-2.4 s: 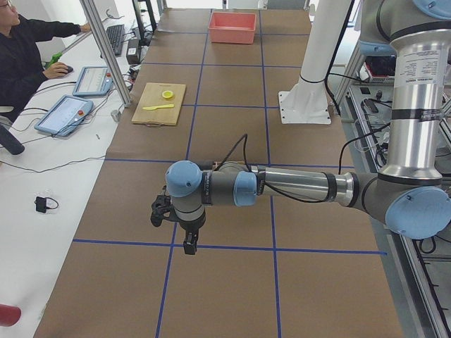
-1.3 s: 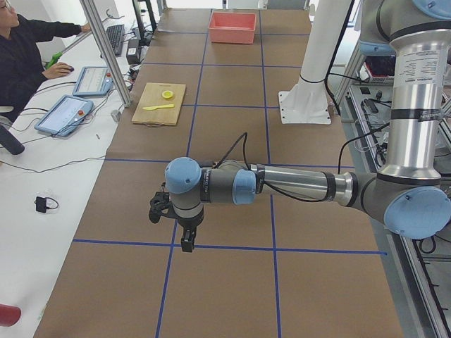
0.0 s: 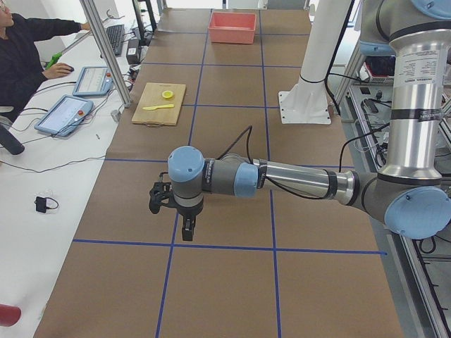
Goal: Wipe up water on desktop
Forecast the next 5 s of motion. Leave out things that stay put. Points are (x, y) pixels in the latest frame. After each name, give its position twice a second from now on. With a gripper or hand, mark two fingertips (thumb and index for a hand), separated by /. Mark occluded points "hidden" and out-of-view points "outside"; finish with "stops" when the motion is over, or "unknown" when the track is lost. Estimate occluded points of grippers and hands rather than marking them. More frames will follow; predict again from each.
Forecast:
dark grey cloth: hidden hidden (196, 173) (196, 173) (196, 173) (196, 173) (196, 173) (196, 173) (195, 170) (192, 162) (190, 151)
hand on the right: (89, 29)/(94, 25) (100, 31)/(105, 28) (110, 33)/(116, 30) (113, 33)/(119, 30) (113, 33)/(119, 30) (113, 33)/(119, 30) (113, 33)/(119, 30) (113, 33)/(119, 30) (110, 36)/(116, 34) (101, 44)/(106, 43) (96, 49)/(101, 49)
robot's left gripper: (190, 235)/(194, 210) (191, 196)/(192, 172) (198, 183)/(197, 162) (197, 175)/(196, 156) (199, 176)/(198, 159) (199, 174)/(199, 161) (200, 172)/(199, 163) (200, 171)/(200, 164) (201, 167)/(201, 166) (200, 159)/(200, 159) (193, 139)/(193, 138)
robot's right gripper: (226, 4)/outside (226, 4)/outside (226, 3)/outside (226, 3)/outside (226, 3)/outside (226, 4)/outside (226, 4)/outside (226, 4)/outside (226, 3)/outside (225, 2)/outside (220, 6)/(219, 1)

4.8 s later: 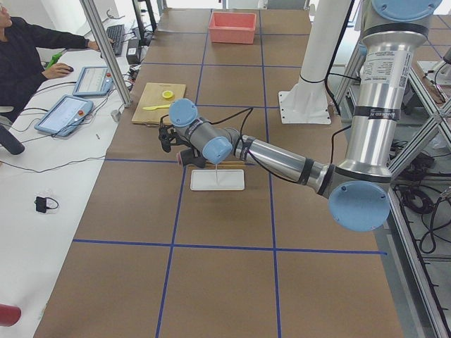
dark grey cloth: (191, 158) (190, 140) (188, 122) (195, 107) (205, 95) (214, 88) (224, 81) (226, 79) (226, 78) (226, 79) (221, 72)
hand on the left: (66, 74)/(73, 69) (66, 74)/(73, 69) (66, 74)/(73, 69) (66, 74)/(73, 69) (66, 74)/(73, 69) (66, 74)/(73, 69) (66, 74)/(73, 69) (66, 74)/(73, 69) (56, 80)/(62, 75) (41, 88)/(45, 84) (35, 91)/(38, 88)
hand on the right: (96, 49)/(101, 49) (96, 49)/(101, 49) (96, 49)/(101, 49) (96, 49)/(101, 49) (96, 49)/(101, 49) (96, 49)/(101, 49) (96, 49)/(101, 49) (96, 49)/(101, 49) (77, 55)/(82, 54) (49, 64)/(54, 62) (42, 76)/(46, 73)
robot's left gripper: (196, 149)/(196, 148) (189, 125)/(188, 124) (190, 109)/(189, 108) (198, 95)/(197, 95) (205, 84)/(205, 83) (218, 78)/(218, 78) (226, 71)/(226, 70) (228, 68)/(227, 68) (227, 70)/(227, 69) (227, 71)/(226, 70) (222, 75)/(213, 67)
robot's right gripper: (221, 3)/outside (217, 11)/(214, 6) (215, 22)/(208, 19) (216, 33)/(207, 31) (228, 61)/(217, 57) (235, 68)/(223, 64) (236, 69)/(225, 66) (235, 70)/(227, 68) (231, 69)/(231, 69) (231, 68)/(231, 68) (225, 60)/(225, 60)

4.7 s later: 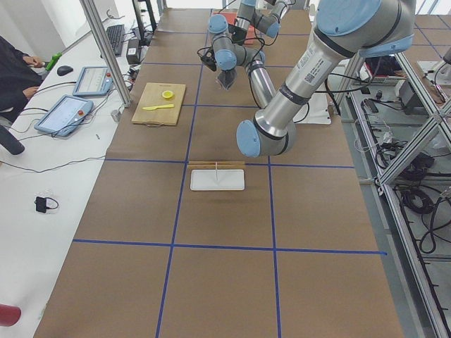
dark grey cloth: (226, 79) (219, 70) hidden hidden hidden hidden hidden hidden hidden hidden hidden
hand on the right: (40, 67)/(45, 64) (42, 79)/(46, 75) outside outside outside outside outside (35, 89)/(39, 87) outside outside outside
robot's left gripper: (226, 72)/(224, 70) (220, 77)/(208, 66) (211, 81)/(203, 66) (202, 95)/(199, 79) (194, 113)/(195, 99) (192, 121)/(194, 108) (189, 125)/(190, 112) stops
robot's right gripper: (230, 67)/(230, 67) (223, 56)/(223, 56) (217, 46)/(216, 46) (213, 43)/(213, 43) (218, 52)/(218, 52) (230, 64)/(230, 64) (247, 75)/(247, 75) (248, 77)/(248, 76) (231, 72)/(231, 71) (218, 61)/(218, 60) (222, 62)/(222, 61)

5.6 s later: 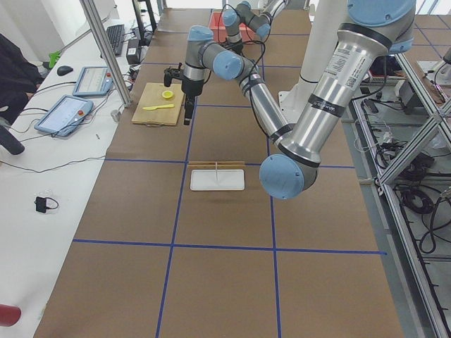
dark grey cloth: hidden hidden hidden hidden hidden (226, 36) (224, 22) (224, 16) (226, 13) hidden hidden
robot's left gripper: (187, 125)/(188, 112) (186, 124)/(188, 112) (186, 125)/(187, 113) (185, 123)/(187, 111) (185, 122)/(187, 110) (186, 123)/(187, 110) (187, 125)/(188, 113) (181, 150)/(185, 136) (181, 206)/(190, 186) (189, 244)/(197, 221) (190, 248)/(197, 224)
robot's right gripper: (244, 65)/(244, 65) (250, 69)/(250, 69) (233, 69)/(233, 69) (224, 61)/(224, 61) (226, 54)/(226, 54) (227, 41)/(227, 41) (226, 15)/(226, 15) (224, 2)/(224, 2) (228, 3)/(227, 3) (227, 8)/(227, 8) (229, 10)/(226, 5)

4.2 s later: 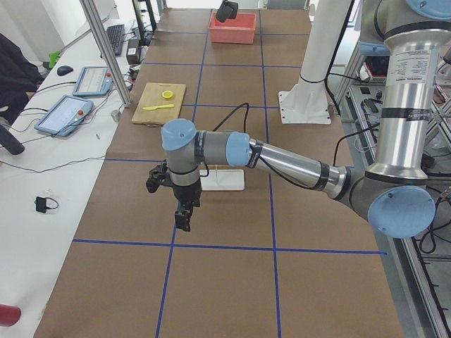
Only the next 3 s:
robot's left gripper: (187, 231)/(197, 208) (190, 247)/(197, 223) (190, 251)/(198, 226) (196, 254)/(201, 228) (194, 251)/(197, 224) (191, 254)/(193, 227) (191, 254)/(193, 227)

